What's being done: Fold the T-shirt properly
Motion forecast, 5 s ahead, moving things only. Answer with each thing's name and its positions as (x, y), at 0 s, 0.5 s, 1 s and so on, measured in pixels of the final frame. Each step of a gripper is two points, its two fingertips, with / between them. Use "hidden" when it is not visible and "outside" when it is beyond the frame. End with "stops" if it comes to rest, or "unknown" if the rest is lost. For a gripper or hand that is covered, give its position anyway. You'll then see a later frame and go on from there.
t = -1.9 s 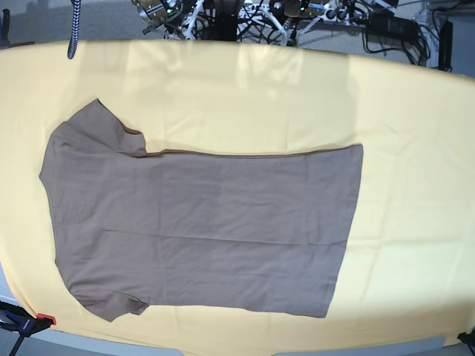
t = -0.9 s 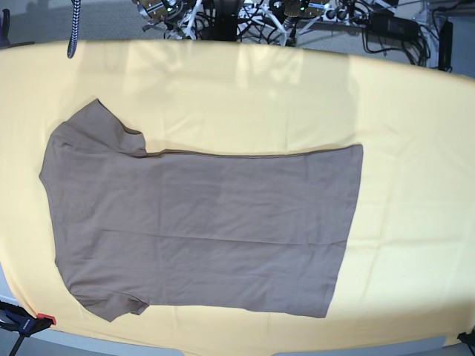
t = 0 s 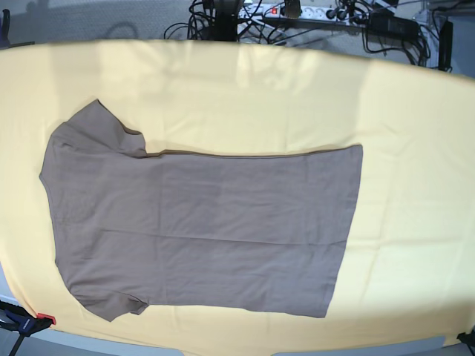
grey-brown T-shirt: (190, 223) (190, 223) (190, 223) (190, 223) (190, 223) (190, 225) (191, 216) (192, 186) (194, 151) (194, 152) (194, 165)
robot's left gripper: outside (322, 3)/(321, 3) (341, 73)/(341, 73) (357, 137)/(357, 136) (345, 165)/(340, 140) (337, 159)/(337, 157) (339, 155)/(339, 153) (349, 122)/(349, 120) (357, 62)/(358, 60) (345, 87)/(346, 85) (336, 130)/(336, 128)
robot's right gripper: outside outside (111, 48)/(110, 49) (149, 109)/(141, 116) (128, 113)/(111, 129) (120, 112)/(103, 130) (87, 128)/(85, 130) (92, 87)/(90, 89) (87, 47)/(85, 49) (95, 76)/(93, 78) (87, 111)/(86, 113)

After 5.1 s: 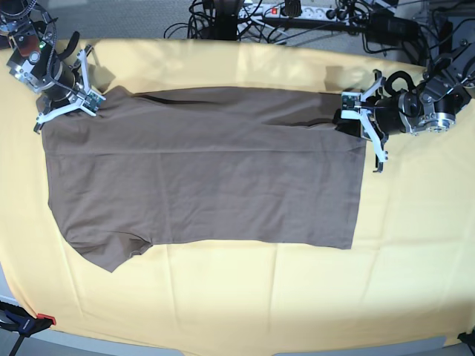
grey-brown T-shirt: (194, 168) (192, 165) (190, 165) (194, 175) (193, 175) (192, 167) (191, 159) (190, 154) (190, 155) (190, 157) (191, 162)
robot's left gripper: (337, 130)/(338, 128) (346, 125)/(347, 123) (346, 132)/(347, 130) (336, 153)/(336, 151) (338, 154)/(338, 152) (351, 118)/(351, 116) (351, 96)/(351, 94) (351, 94)/(351, 92) (348, 94)/(348, 92) (349, 95)/(350, 94) (351, 109)/(352, 107)
robot's right gripper: (88, 99)/(87, 102) (82, 80)/(80, 82) (80, 87)/(78, 89) (74, 125)/(72, 127) (74, 117)/(72, 119) (75, 87)/(73, 89) (78, 62)/(69, 75) (89, 34)/(76, 55) (90, 48)/(88, 50) (86, 60)/(85, 62) (84, 85)/(83, 88)

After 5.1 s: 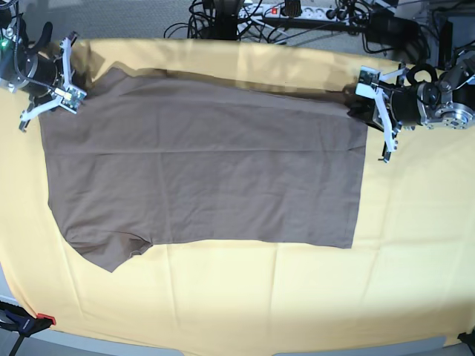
grey-brown T-shirt: (191, 163) (193, 171) stops
robot's left gripper: (350, 115)/(351, 113) (339, 138)/(339, 136) (336, 154)/(336, 152) (337, 168)/(336, 153) (345, 202)/(341, 173) (356, 171)/(357, 141) (358, 145)/(363, 115) (357, 145)/(363, 115) (345, 132)/(351, 104) (341, 136)/(345, 108) (351, 137)/(351, 135)
robot's right gripper: (84, 96)/(82, 99) (77, 117)/(75, 119) (70, 121)/(69, 123) (75, 133)/(73, 135) (69, 153)/(57, 163) (76, 134)/(60, 155) (71, 89)/(58, 111) (53, 98)/(50, 102) (48, 105)/(46, 107) stops

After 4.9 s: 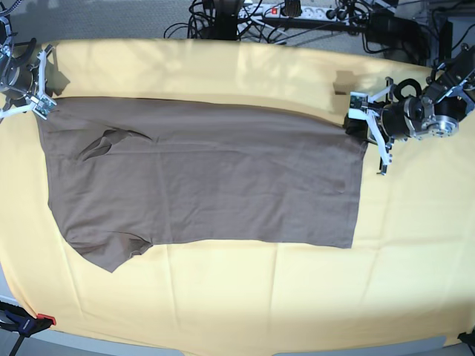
grey-brown T-shirt: (191, 175) (197, 164) (201, 147) (200, 130) (200, 126) (200, 125) (200, 125) (200, 125) (201, 127) stops
robot's left gripper: (349, 134)/(349, 132) (365, 113)/(366, 112) (365, 92)/(366, 90) (371, 74)/(371, 73) (371, 90)/(378, 65) (381, 160)/(378, 131) (396, 200)/(383, 188) (349, 194)/(337, 186) (338, 176)/(337, 175) (338, 188)/(338, 188) (338, 189)/(337, 188)
robot's right gripper: (47, 103)/(45, 105) (52, 91)/(50, 94) (51, 74)/(49, 76) (49, 48)/(47, 50) (51, 38)/(41, 58) (43, 78)/(31, 101) (36, 104)/(21, 126) (40, 106)/(24, 127) (50, 121)/(31, 139) (62, 190)/(46, 195) (68, 223)/(58, 216)

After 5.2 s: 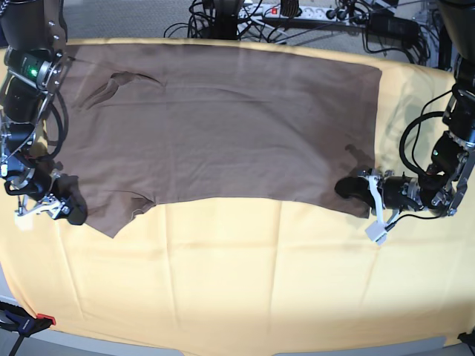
grey-brown T-shirt: (202, 129) (202, 136) (200, 152) (195, 159) (193, 154) (190, 143) (189, 130) (189, 128) stops
robot's left gripper: (338, 189)/(337, 189) (339, 194)/(338, 193) (320, 220)/(320, 219) (319, 225)/(318, 224) (313, 206)/(313, 205) (333, 176)/(333, 175) (339, 144)/(338, 143) (342, 148)/(337, 132) (338, 120)/(333, 103) stops
robot's right gripper: (87, 222)/(78, 215) (89, 228)/(88, 228) (78, 250)/(76, 250) (87, 246)/(86, 246) (80, 237)/(79, 238) (74, 207)/(73, 207) (69, 198)/(67, 199) (78, 186)/(63, 194) (93, 188)/(77, 196) (87, 195)/(86, 196) (99, 168)/(98, 169)

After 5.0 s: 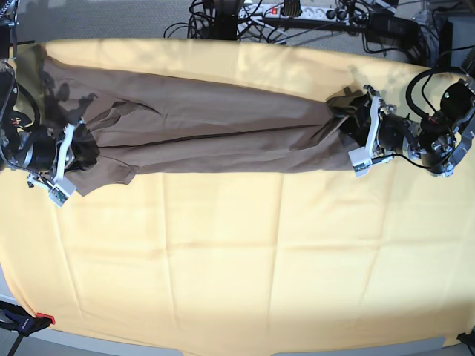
robot's left gripper: (338, 120)/(332, 102) (338, 120)/(332, 102) (338, 120)/(332, 102) (337, 120)/(332, 102) (337, 120)/(332, 102) (339, 121)/(334, 103) (369, 163)/(361, 145) (426, 199)/(416, 185) (437, 163)/(426, 156) (425, 149)/(409, 146) (403, 147)/(388, 145)
robot's right gripper: (99, 168)/(98, 169) (91, 176)/(74, 191) (95, 192)/(79, 199) (93, 209)/(91, 209) (104, 158)/(103, 159) (83, 126)/(82, 127) (85, 136)/(69, 153) (72, 175)/(71, 176) (85, 134)/(84, 134) stops

